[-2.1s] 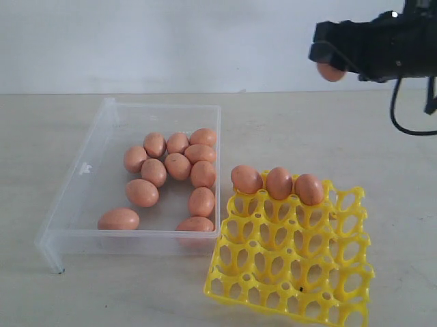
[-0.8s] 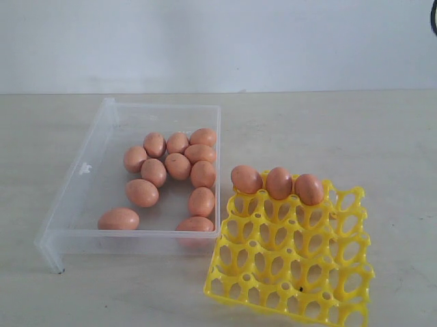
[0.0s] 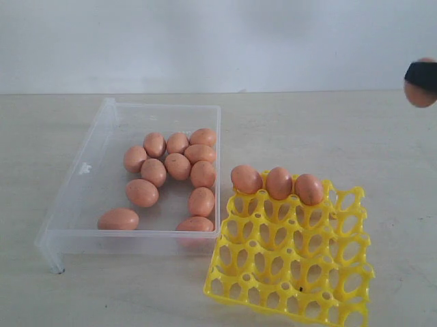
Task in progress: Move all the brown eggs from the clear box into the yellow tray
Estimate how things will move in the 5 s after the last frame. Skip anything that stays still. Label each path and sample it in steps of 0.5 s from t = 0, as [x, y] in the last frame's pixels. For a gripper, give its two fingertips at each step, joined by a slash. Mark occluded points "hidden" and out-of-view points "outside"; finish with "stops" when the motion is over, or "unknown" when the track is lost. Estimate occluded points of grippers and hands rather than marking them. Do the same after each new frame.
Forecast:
brown egg: [421, 83] [374, 145] [343, 178] [342, 186] [342, 187] [345, 196] [345, 196] [345, 196] [345, 196] [345, 196] hidden
robot's right gripper: [413, 68]/[423, 76] [351, 142]/[365, 143] [332, 173]/[348, 169] [325, 182]/[342, 180] [324, 181]/[342, 180] [325, 171]/[344, 172] [265, 54]/[275, 58] [80, 36]/[80, 36] [106, 64]/[106, 64] [187, 134]/[188, 133] [135, 177]/[149, 160]

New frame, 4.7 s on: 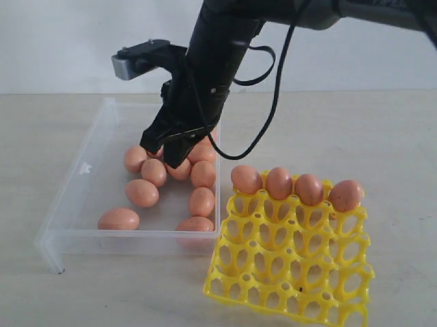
brown egg: [142, 193] [142, 193] [143, 193] [143, 193] [150, 162] [186, 136] [266, 116] [347, 95] [310, 84] [261, 119] [251, 148]
robot's right gripper: [171, 160]/[171, 160] [117, 186]/[135, 164] [126, 201]/[142, 178] [135, 207]/[150, 189] [140, 211]/[155, 192] [144, 151]/[165, 132] [121, 69]/[153, 55] [313, 78]/[343, 90] [301, 42]/[317, 54] [245, 124]/[257, 118] [251, 155]/[264, 149]

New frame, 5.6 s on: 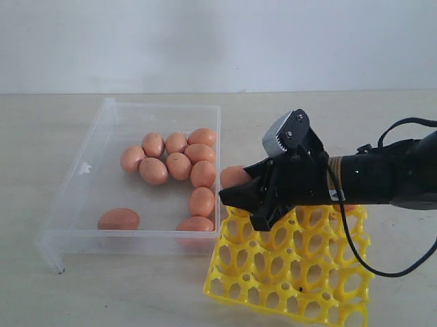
brown egg: [238, 183] [242, 184] [242, 193] [241, 199] stops
robot's right gripper: [222, 197]/[234, 180] [230, 196]/[244, 180] [230, 196]/[244, 181] [227, 197]/[247, 177] [220, 106]/[241, 98] [148, 73]/[148, 73] [212, 118]/[212, 118] [125, 185]/[125, 184] [97, 206]/[105, 174] [112, 231]/[120, 201] [118, 235]/[125, 212]

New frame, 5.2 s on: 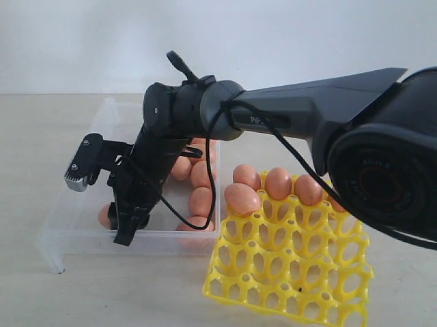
brown egg: [117, 217] [93, 158] hidden hidden [351, 25] [316, 86] [271, 161] [262, 181] [263, 182] [269, 192] [279, 207]
robot's right gripper: [117, 233]/[124, 210] [97, 186]/[106, 161] [118, 152]/[136, 130] [163, 31]/[198, 30] [357, 14]/[369, 39] [276, 119]/[284, 124] [246, 193]/[255, 184] [251, 193]/[263, 184] [252, 193]/[263, 184] [250, 195]/[265, 183] [247, 188]/[263, 177]

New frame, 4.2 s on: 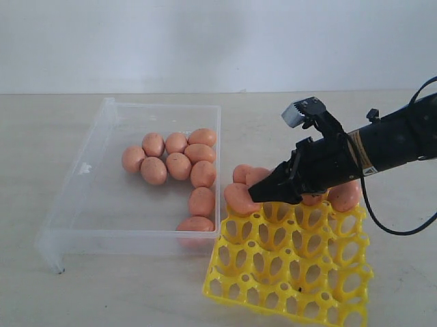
brown egg: [263, 183] [273, 198] [279, 207] stops
brown egg: [154, 171] [154, 171] [154, 171] [154, 171] [154, 171] [154, 171] [154, 171] [156, 174] [158, 166] [148, 145] hidden
robot's right gripper: [251, 194]/[264, 183] [250, 195]/[265, 183] [243, 154]/[260, 142] [139, 71]/[148, 62] [153, 131]/[153, 131] [118, 160]/[135, 148] [135, 167]/[159, 153] [142, 177]/[163, 166] [146, 174]/[167, 162] [146, 153]/[169, 140] [45, 72]/[77, 60]

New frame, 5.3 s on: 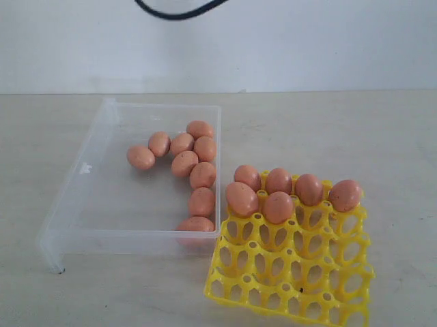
brown egg: hidden hidden hidden hidden [318, 155] [306, 168] [309, 188] [311, 203] [310, 209] [309, 214] [309, 214]
robot's right gripper: outside outside [421, 23]/outside [396, 1]/[411, 16] [299, 159]/[304, 145] [290, 171]/[296, 158] [297, 205]/[304, 191] [296, 205]/[301, 190] [293, 202]/[301, 184] [272, 103]/[277, 106] [126, 117]/[126, 116]

